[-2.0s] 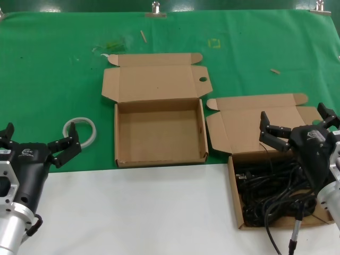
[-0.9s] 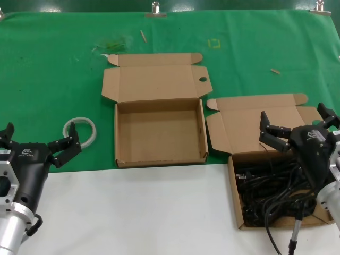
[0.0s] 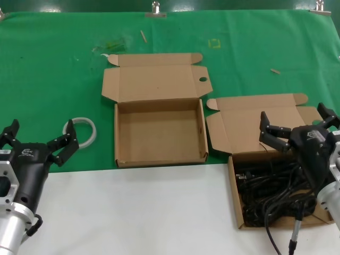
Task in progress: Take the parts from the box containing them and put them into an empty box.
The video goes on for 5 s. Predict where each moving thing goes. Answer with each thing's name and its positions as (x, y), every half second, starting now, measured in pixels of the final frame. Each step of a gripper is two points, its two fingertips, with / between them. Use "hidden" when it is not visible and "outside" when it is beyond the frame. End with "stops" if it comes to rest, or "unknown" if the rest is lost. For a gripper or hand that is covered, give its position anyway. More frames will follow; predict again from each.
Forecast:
bundled black power cable: (287, 192) (287, 192) (287, 192) (287, 192) (287, 192) (287, 192) (287, 192) (287, 192) (285, 193) (281, 191) (269, 184)
robot's left gripper: (17, 122)/(70, 122) (28, 118)/(62, 118) (38, 116)/(54, 116) (44, 115)/(48, 115) stops
robot's right gripper: (264, 115)/(318, 107) (263, 117)/(317, 105) (244, 124)/(290, 95) (242, 147)/(260, 93) (283, 187)/(265, 134) (294, 208)/(264, 162) (289, 216)/(256, 172) (290, 213)/(258, 171) (283, 206)/(258, 174) (275, 205)/(263, 188) (274, 196)/(268, 188)

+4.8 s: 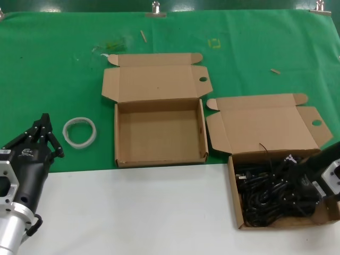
bundled black power cable: (280, 190) (252, 175) (223, 161) (189, 145) (165, 133) (156, 131) (155, 136) (153, 137) stops
robot's right gripper: (273, 200)/(266, 191) (265, 187)/(260, 179) (227, 172)/(222, 164) (179, 153)/(175, 144) (156, 140)/(153, 132) (148, 139)/(144, 131) (147, 144)/(144, 137) (148, 143)/(144, 133) (151, 144)/(143, 123) (161, 141)/(148, 104) (166, 137)/(154, 92)

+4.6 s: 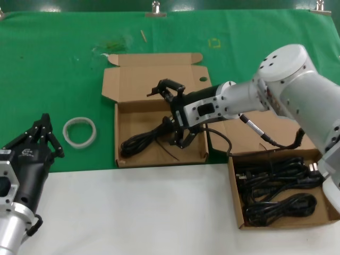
robot's left gripper: (44, 115)/(48, 115) (44, 115)/(49, 116) (38, 116)/(54, 116) (28, 118)/(62, 118) (17, 122)/(70, 122) (13, 123)/(73, 124) stops
robot's right gripper: (162, 138)/(150, 101) (165, 139)/(153, 92) (147, 146)/(149, 97) (146, 143)/(164, 98) (167, 133)/(201, 98) (210, 124)/(255, 102) (260, 117)/(313, 108) stops

